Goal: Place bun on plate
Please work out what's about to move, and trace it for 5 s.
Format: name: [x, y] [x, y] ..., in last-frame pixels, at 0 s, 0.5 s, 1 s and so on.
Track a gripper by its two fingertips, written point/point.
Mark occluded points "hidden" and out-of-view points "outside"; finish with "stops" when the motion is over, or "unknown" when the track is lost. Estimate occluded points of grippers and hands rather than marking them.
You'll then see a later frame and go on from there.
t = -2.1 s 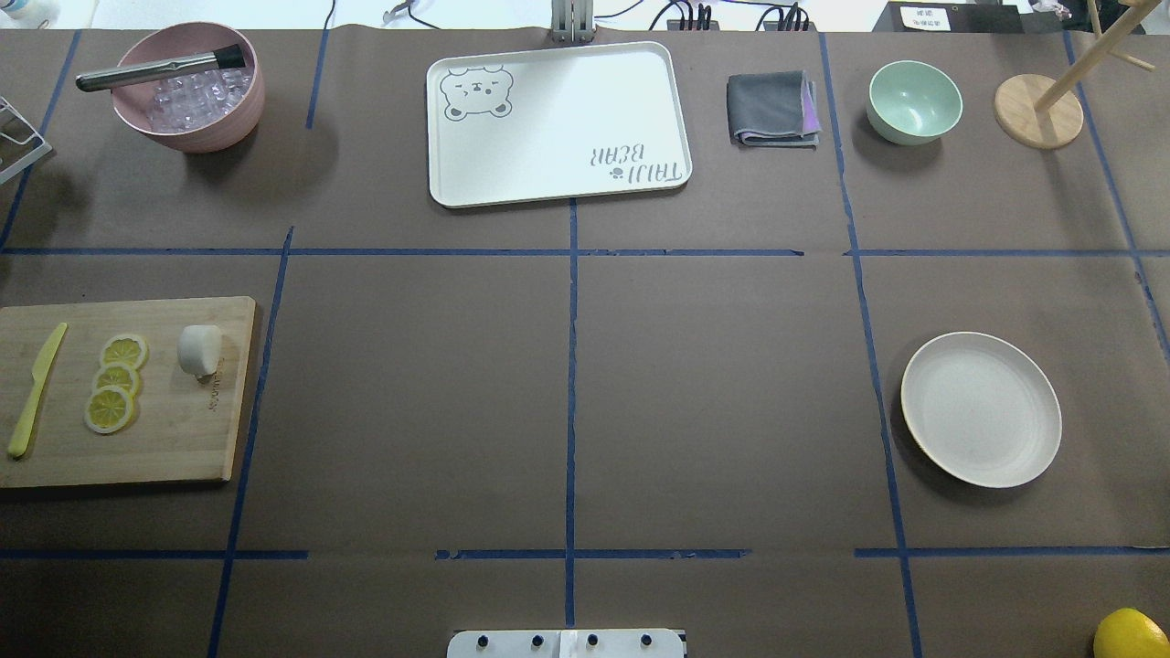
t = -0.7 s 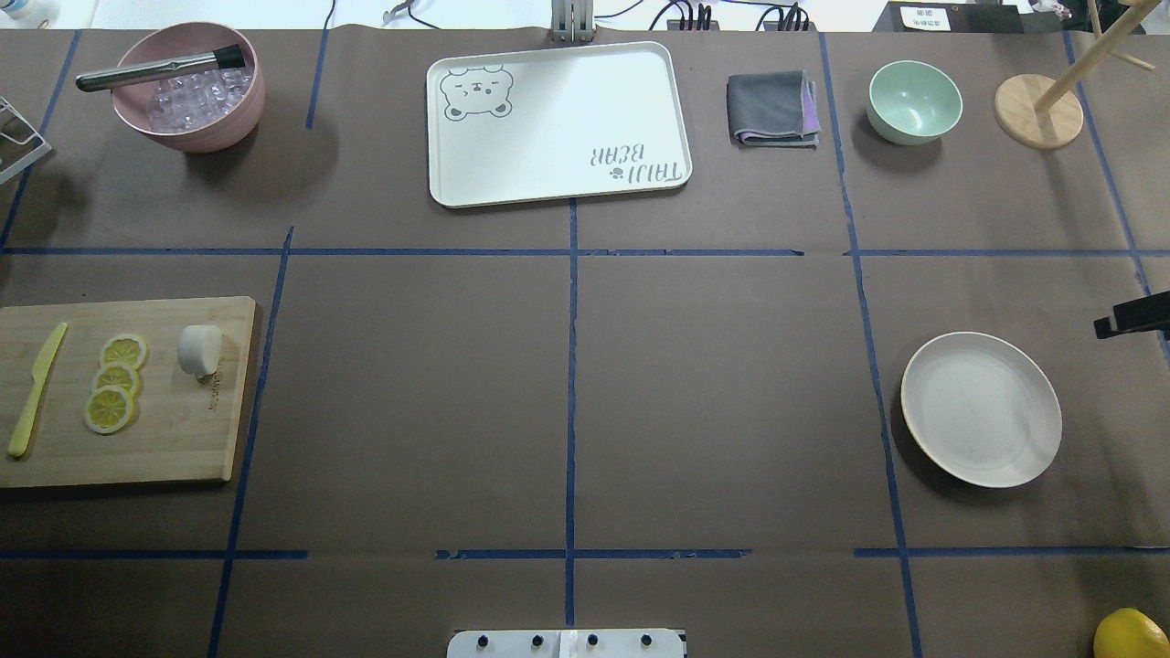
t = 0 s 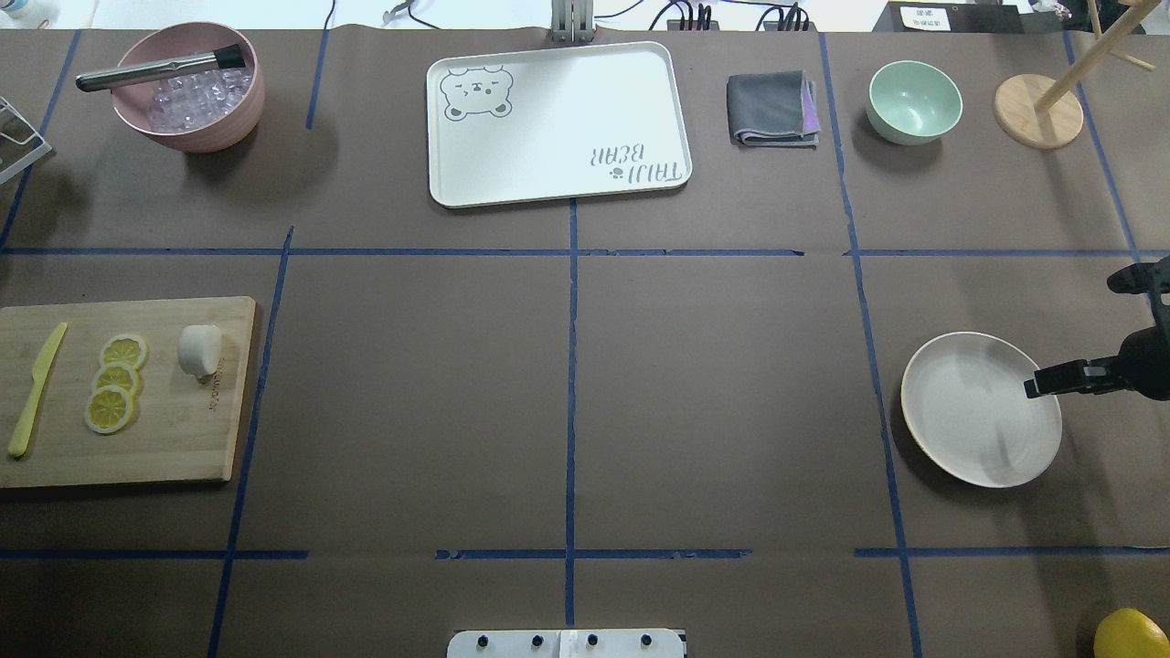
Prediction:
round white plate: [980, 409] [980, 409] [980, 409] [954, 409] [911, 405] [743, 366] [584, 370] [565, 381] stops
robot's right gripper: [1028, 389]/[1089, 385] [1028, 406]/[1086, 402] [1034, 411]/[1067, 409] [1042, 408]/[1046, 408] [989, 392]/[992, 392] [824, 359]/[827, 359] [662, 371]/[665, 371] [641, 382]/[644, 382] [630, 387]/[648, 390] [677, 300]/[743, 311] [859, 195]/[932, 188]

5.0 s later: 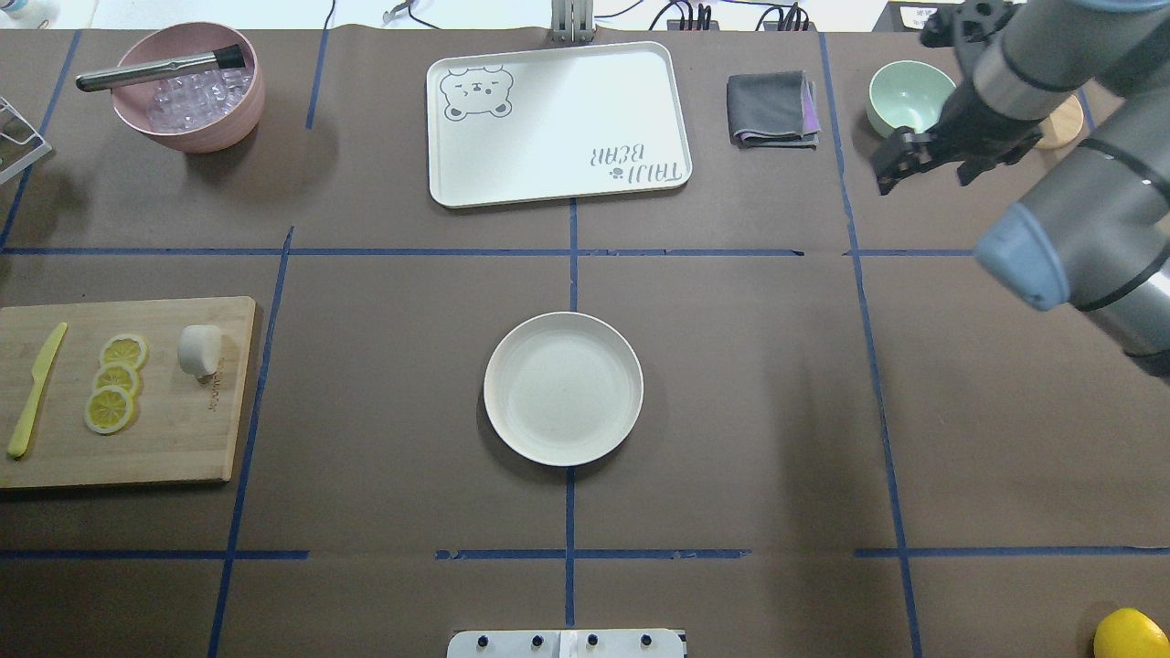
small white bun: [199, 349] [199, 349] [199, 349] [199, 349] [199, 349] [199, 349] [199, 349] [205, 344] [295, 313] hidden hidden
robot's left gripper: outside outside outside outside/[23, 267] [104, 320]/[174, 320] [160, 348]/[227, 350] [178, 360]/[227, 362] [202, 357]/[221, 358] [282, 309]/[293, 309] [452, 336]/[466, 335] [555, 387]/[571, 386]
robot's right gripper: [885, 191]/[959, 182] outside outside outside stops

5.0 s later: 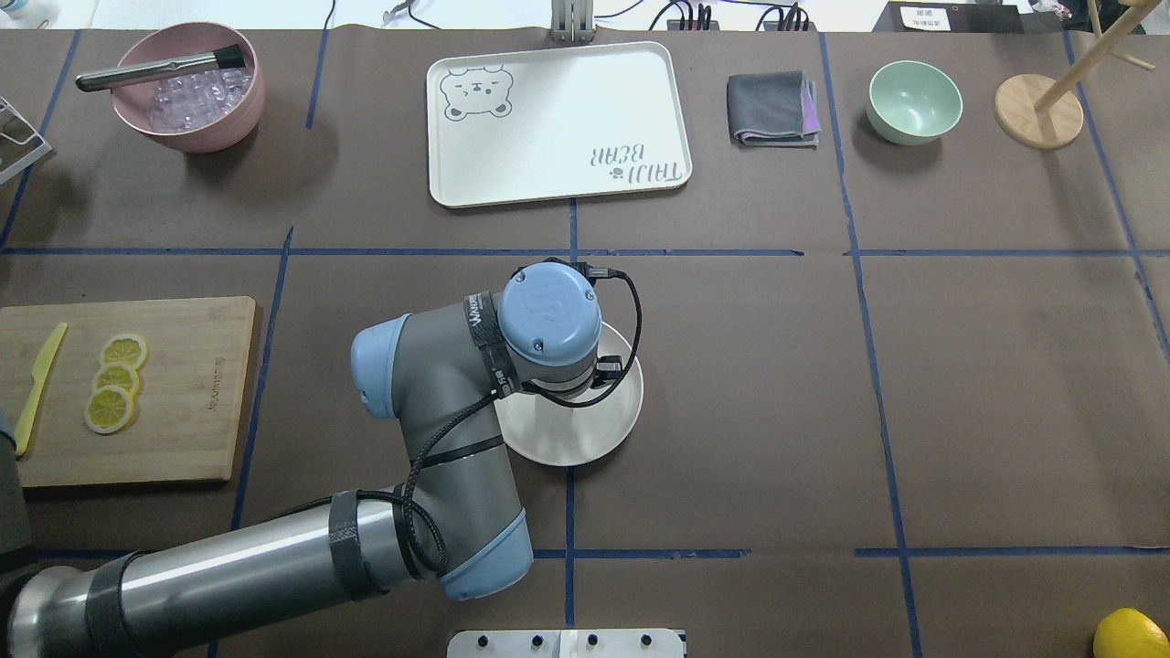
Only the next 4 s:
robot's left gripper: [556, 389]/[573, 388] [543, 397]/[593, 394] [496, 372]/[569, 369] [282, 299]/[359, 312] outside/[48, 247] outside outside stops

